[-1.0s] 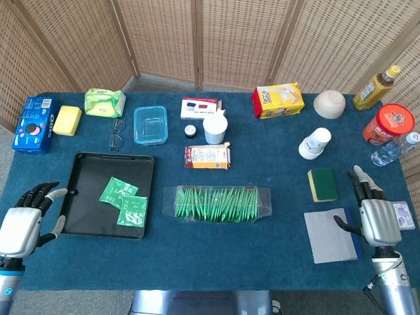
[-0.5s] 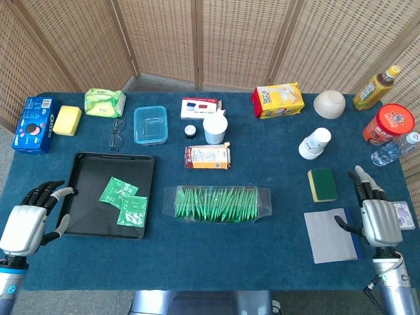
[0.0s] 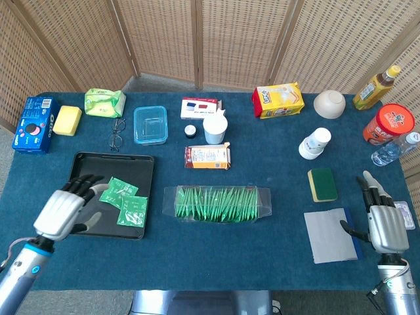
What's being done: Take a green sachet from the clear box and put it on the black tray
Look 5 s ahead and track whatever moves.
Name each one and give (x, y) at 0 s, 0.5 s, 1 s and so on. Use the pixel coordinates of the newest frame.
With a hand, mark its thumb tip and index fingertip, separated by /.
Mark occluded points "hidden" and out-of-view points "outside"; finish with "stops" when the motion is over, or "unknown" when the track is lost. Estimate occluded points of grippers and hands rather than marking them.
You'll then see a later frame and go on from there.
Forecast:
clear box of green sachets: (217, 204) (217, 204) (217, 204) (225, 204) (226, 199) (226, 196) stops
left robot hand: (100, 214)/(108, 186) (150, 202)/(165, 178) (183, 202)/(199, 182) (199, 191)/(202, 184) (201, 176)/(200, 170) (204, 170)/(201, 162) (200, 169)/(198, 157) (194, 169)/(199, 145) (190, 173)/(197, 145) (191, 187)/(202, 177) (208, 194)/(216, 189)
right robot hand: (341, 222)/(358, 177) (350, 226)/(367, 180) (360, 231)/(380, 184) (360, 231)/(379, 184) (359, 232)/(379, 185) (359, 232)/(378, 184) (359, 232)/(378, 184) (359, 232)/(379, 185) (360, 232)/(380, 186) (360, 232)/(380, 186) (362, 231)/(383, 187)

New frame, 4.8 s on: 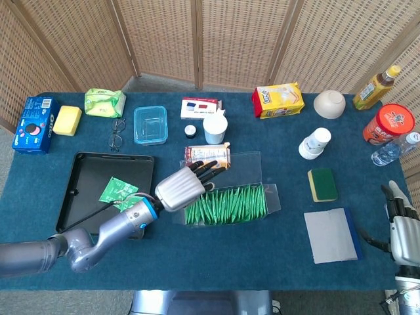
green sachet: (224, 205) (224, 205) (224, 205) (224, 205) (224, 205) (224, 205) (224, 203) (227, 194) (212, 186) (164, 180) (120, 182)
left robot hand: (204, 193)/(213, 188) (214, 195)/(221, 190) (218, 196)/(225, 192) (218, 196)/(224, 192) (220, 195)/(225, 192) (222, 194)/(225, 191) (222, 192)/(226, 190) (218, 185)/(222, 182) (196, 179)/(201, 173) (144, 177)/(148, 169) (101, 183)/(102, 175)
right robot hand: (362, 232)/(382, 186) (364, 231)/(385, 187) (365, 231)/(388, 188) (366, 232)/(390, 189) (367, 233)/(392, 190) (368, 233)/(394, 191) (369, 234)/(394, 192) (368, 232)/(392, 190) (364, 231)/(387, 186) (356, 227)/(376, 182) (346, 221)/(366, 177)

